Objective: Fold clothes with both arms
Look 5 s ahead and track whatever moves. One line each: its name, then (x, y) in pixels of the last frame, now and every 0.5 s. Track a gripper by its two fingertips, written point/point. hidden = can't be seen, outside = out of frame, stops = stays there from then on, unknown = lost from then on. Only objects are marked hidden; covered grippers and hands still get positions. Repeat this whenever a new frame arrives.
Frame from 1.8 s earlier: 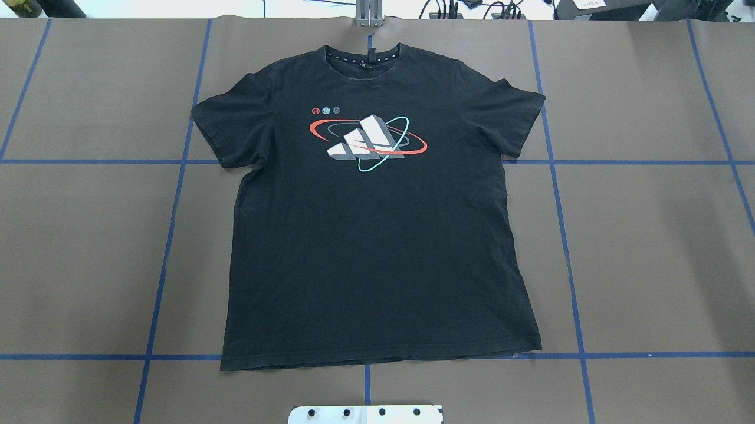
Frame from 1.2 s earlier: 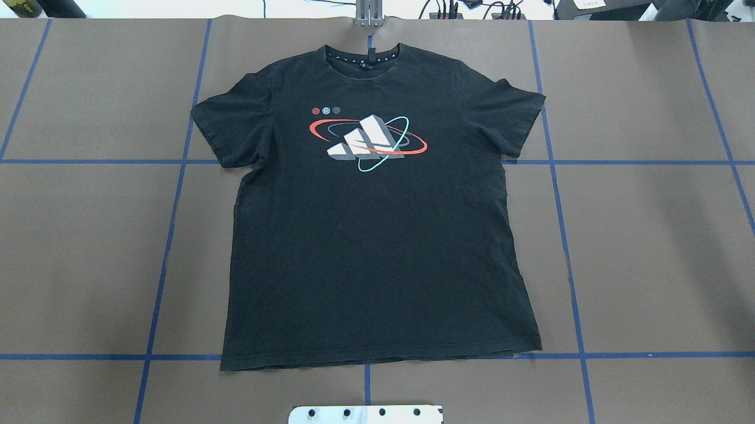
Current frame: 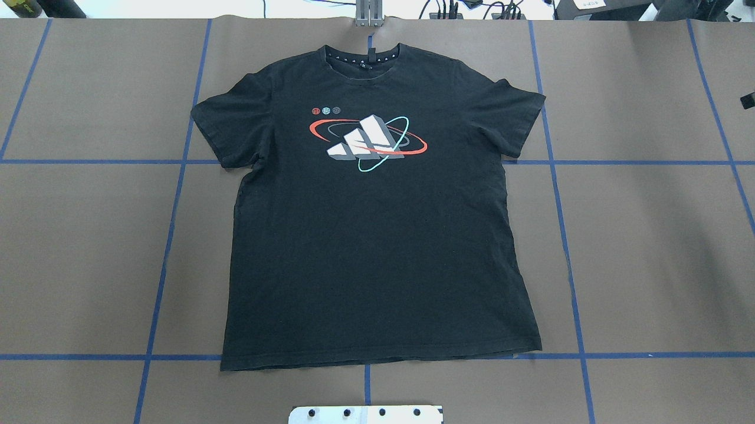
robot's left gripper: outside outside outside outside outside outside outside outside outside outside outside/(3, 75)
robot's right gripper: (740, 103)/outside (611, 90)/(651, 84) (556, 92)/(591, 89) (532, 92)/(562, 91) (527, 96)/(554, 95) (528, 96)/(543, 95) (534, 90)/(534, 90) (517, 75)/(517, 75) (446, 68)/(446, 68) (426, 75)/(426, 75) (415, 80)/(426, 83)

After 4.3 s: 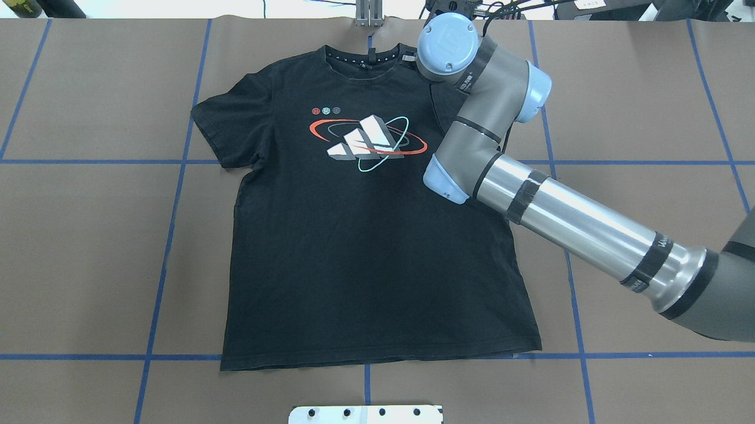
robot's left gripper: outside outside/(0, 75) outside/(12, 72) (41, 31)/(82, 48) (136, 49)/(177, 50) (171, 63)/(210, 62) (181, 84)/(217, 84) (185, 101)/(210, 102) (189, 108)/(211, 109) (194, 112)/(210, 112) (200, 113)/(203, 113)
robot's right gripper: (430, 71)/(430, 71) (422, 81)/(423, 81) (405, 73)/(432, 78) (449, 61)/(494, 63) (572, 69)/(618, 65) (658, 88)/(700, 80) (668, 94)/(709, 86) stops

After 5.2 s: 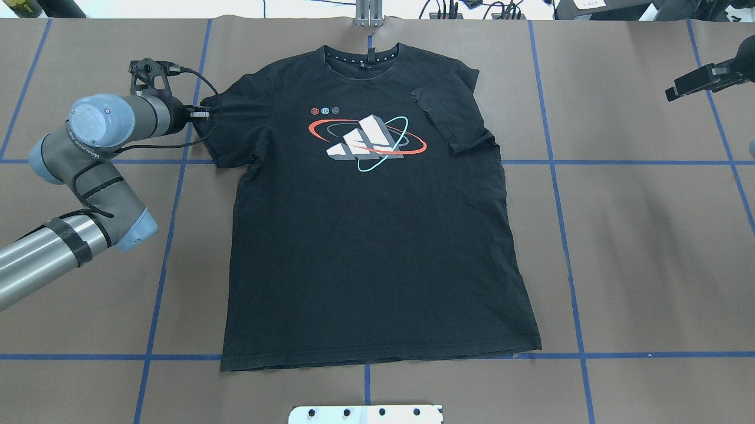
robot's left gripper: (203, 111)/(204, 111) (213, 101)/(214, 101) (233, 84)/(234, 84) (274, 82)/(275, 82) (300, 87)/(302, 87) (299, 90)/(311, 88) (261, 94)/(303, 95) (218, 141)/(262, 147) (209, 223)/(252, 230) (206, 307)/(250, 310) (201, 335)/(244, 337)
robot's right gripper: (669, 96)/(710, 88) (668, 95)/(710, 87) (668, 94)/(709, 86) (667, 94)/(708, 86) (666, 94)/(708, 86) (666, 94)/(707, 86) (643, 87)/(685, 84) (589, 142)/(634, 146) (564, 239)/(612, 244) (554, 295)/(601, 298) (552, 299)/(599, 302)

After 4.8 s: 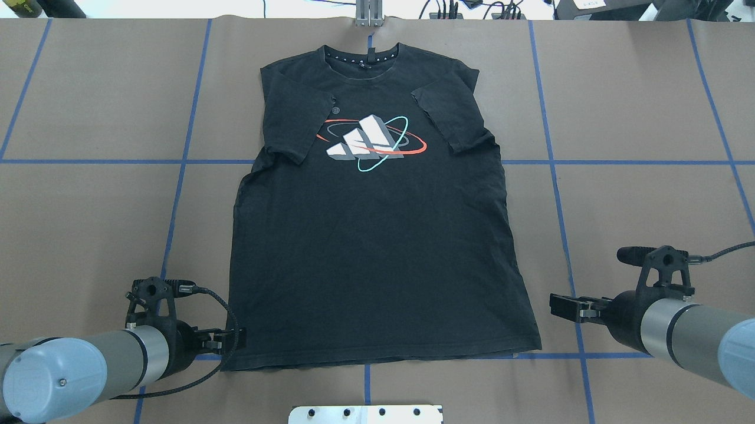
robot's left gripper: (201, 330)/(245, 331) (208, 344)/(243, 346) (215, 367)/(244, 369) (219, 376)/(245, 377) (220, 381)/(242, 383) (216, 363)/(241, 363) (219, 360)/(246, 360) (227, 360)/(251, 360) (235, 354)/(237, 354) (234, 345)/(236, 345) (234, 342)/(236, 342)
robot's right gripper: (552, 299)/(599, 302) (551, 299)/(599, 302) (550, 301)/(598, 304) (550, 302)/(597, 304) (550, 301)/(597, 304) (549, 300)/(596, 303) (549, 300)/(596, 303) (548, 300)/(595, 303) (547, 300)/(594, 302) (549, 302)/(595, 304) (534, 318)/(576, 321)

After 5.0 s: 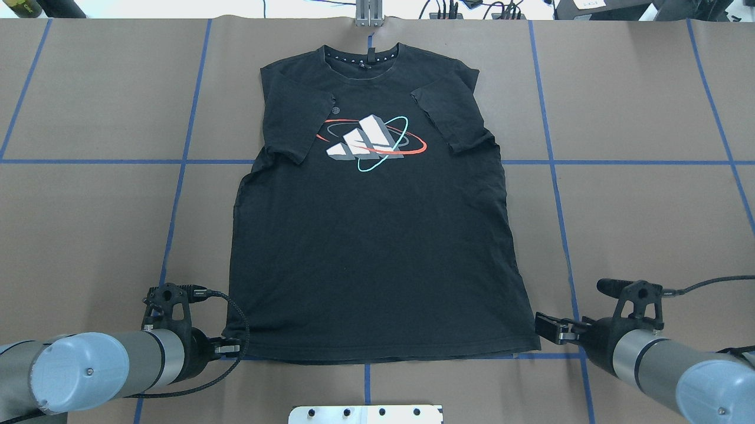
black printed T-shirt: (376, 216) (376, 215) (376, 214) (376, 213) (376, 209) (376, 205) (373, 219) (367, 284) (368, 282) (364, 234) (358, 205)
robot's left gripper: (235, 343)/(236, 343) (235, 337)/(236, 337) (234, 336)/(235, 336) (233, 337)/(235, 337) (235, 337)/(236, 337) (225, 320)/(226, 320) (199, 317)/(201, 317) (181, 390)/(183, 391) (192, 343)/(194, 343) (212, 229)/(214, 229) (215, 150)/(217, 150)
robot's right gripper: (537, 316)/(579, 320) (517, 323)/(551, 326) (522, 331)/(539, 332) (523, 341)/(536, 341) (532, 338)/(533, 338) (551, 295)/(552, 295) (554, 310)/(555, 310) (550, 396)/(551, 396) (558, 334)/(560, 334) (542, 222)/(543, 222) (516, 157)/(516, 158)

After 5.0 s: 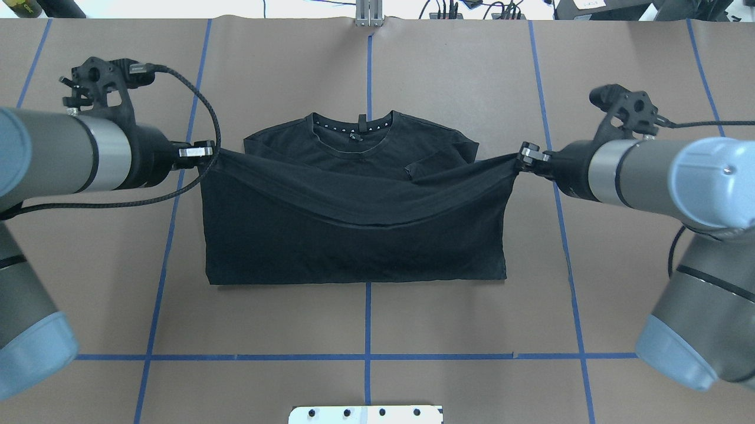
black printed T-shirt: (359, 205) (357, 201) (357, 196) (357, 190) (354, 184) stops
robot's left gripper: (214, 155)/(215, 155) (236, 114)/(237, 114) (249, 99)/(250, 99) (243, 107)/(245, 107) (240, 97)/(241, 97) (235, 89)/(237, 90) (229, 85)/(246, 88) (211, 100)/(250, 112) (179, 153)/(217, 165) (190, 215)/(227, 223) (209, 234)/(242, 240)
robot's right gripper: (518, 162)/(519, 163) (498, 125)/(499, 126) (490, 119)/(491, 119) (492, 124)/(493, 125) (498, 120)/(499, 121) (504, 120)/(505, 120) (492, 115)/(506, 119) (482, 103)/(524, 112) stops

